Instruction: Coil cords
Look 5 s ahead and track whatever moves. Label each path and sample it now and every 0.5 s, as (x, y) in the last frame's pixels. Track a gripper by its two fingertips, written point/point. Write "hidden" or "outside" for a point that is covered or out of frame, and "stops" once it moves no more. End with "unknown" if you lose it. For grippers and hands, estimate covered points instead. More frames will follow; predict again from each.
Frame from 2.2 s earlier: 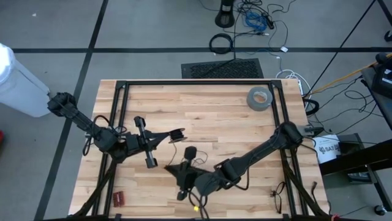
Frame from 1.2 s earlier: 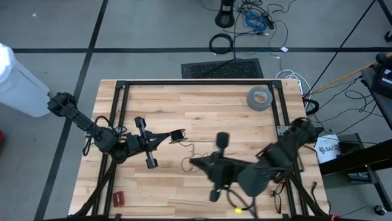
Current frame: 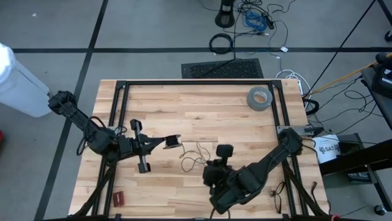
black wire spool: (173, 142) (168, 146) (167, 146) (168, 145) (173, 139) (180, 135) (183, 134) stops
robot's left gripper: (165, 139)/(165, 139) (159, 143)/(159, 143) (159, 143)/(159, 143) (160, 142)/(160, 142) (165, 136)/(165, 136) (173, 132)/(173, 133) (176, 132)/(176, 132) stops
robot's right gripper: (208, 161)/(208, 161) (204, 164)/(204, 164) (214, 161)/(214, 157) (237, 147)/(238, 142) (226, 144)/(227, 140) (204, 157)/(205, 151) (187, 152)/(192, 143) (186, 142)/(190, 135) (187, 139)/(190, 135) (187, 139)/(187, 139) (186, 140)/(187, 139)

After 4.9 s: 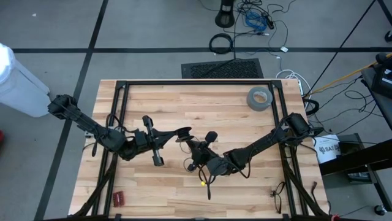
black wire spool: (184, 134) (184, 135) (184, 135) (184, 135) (185, 135) (185, 134) (182, 136) (175, 141) (168, 145) (165, 147) (164, 148)
thin black cord: (192, 155) (193, 155) (193, 156) (193, 156) (191, 157) (191, 159) stops
robot's left gripper: (176, 133)/(176, 133) (176, 133)/(176, 133) (176, 133)/(176, 133) (177, 133)/(177, 133) (177, 132)/(177, 132) (177, 132)/(177, 132) (177, 133)/(177, 133) (166, 139)/(166, 139) (160, 143)/(160, 143) (157, 145)/(157, 145) (157, 145)/(157, 145)
robot's right gripper: (187, 139)/(187, 139) (186, 140)/(188, 137) (185, 139)/(186, 139) (183, 145)/(183, 145) (181, 161)/(181, 161) (186, 171)/(186, 171) (202, 157)/(202, 157) (202, 151)/(202, 151) (203, 149)/(203, 149) (207, 139)/(207, 139) (211, 150)/(211, 149)

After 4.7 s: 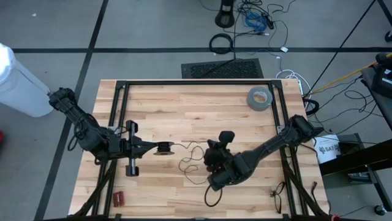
black wire spool: (164, 148) (164, 148) (165, 147) (172, 141) (177, 137) stops
robot's left gripper: (157, 145)/(157, 145) (157, 145)/(157, 145) (157, 144)/(157, 144) (167, 137)/(167, 137) (170, 134)/(170, 134) stops
robot's right gripper: (209, 140)/(209, 140) (211, 154)/(211, 152) (202, 167)/(203, 161) (191, 163)/(192, 156) (181, 148)/(183, 142) (179, 146)/(182, 141) (184, 150)/(187, 145) (213, 167)/(215, 161) (222, 162)/(226, 157) (212, 161)/(215, 156) (208, 161)/(208, 154)

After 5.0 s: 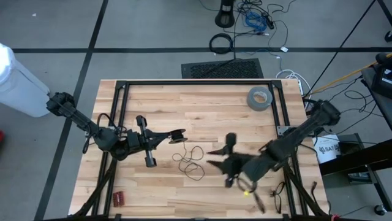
robot's right gripper: (208, 161)/(208, 154) (226, 151)/(228, 145) (208, 156)/(209, 150) (187, 157)/(190, 148) (184, 151)/(187, 143) (183, 151)/(184, 147) (183, 149)/(184, 147) (181, 150)/(183, 145) (182, 147)/(183, 146) (181, 149)/(183, 144) (180, 145)/(183, 139)

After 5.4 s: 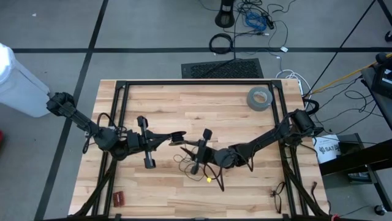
robot's right gripper: (181, 147)/(183, 143) (181, 147)/(183, 143) (182, 146)/(182, 146) (177, 161)/(177, 161) (191, 154)/(191, 154) (197, 149)/(197, 149) (199, 157)/(199, 157) (203, 164)/(203, 162) (195, 151)/(196, 148) (186, 154)/(186, 150) (186, 153)/(187, 149)

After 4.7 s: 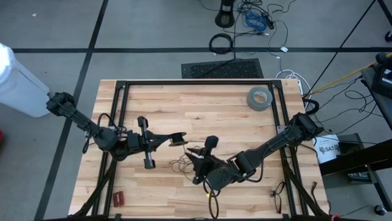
black wire spool: (178, 139) (178, 149) (178, 150) (179, 147) (182, 139) (184, 132) (184, 138) (185, 145) (180, 149) (176, 155) (173, 162)
robot's left gripper: (170, 137)/(170, 137) (171, 144)/(171, 144) (171, 146)/(171, 146) (172, 145)/(172, 145) (175, 135)/(175, 135) (177, 132)/(177, 132) (177, 136)/(177, 136) (177, 147)/(177, 147) (170, 149)/(170, 149) (168, 153)/(168, 153) (164, 159)/(164, 159)
robot's right gripper: (186, 151)/(187, 148) (185, 155)/(186, 150) (182, 161)/(184, 151) (182, 156)/(182, 155) (182, 156)/(182, 156) (182, 161)/(182, 161) (191, 174)/(191, 174) (202, 163)/(202, 163) (209, 155)/(209, 155) (209, 156)/(209, 156) (208, 157)/(208, 157)

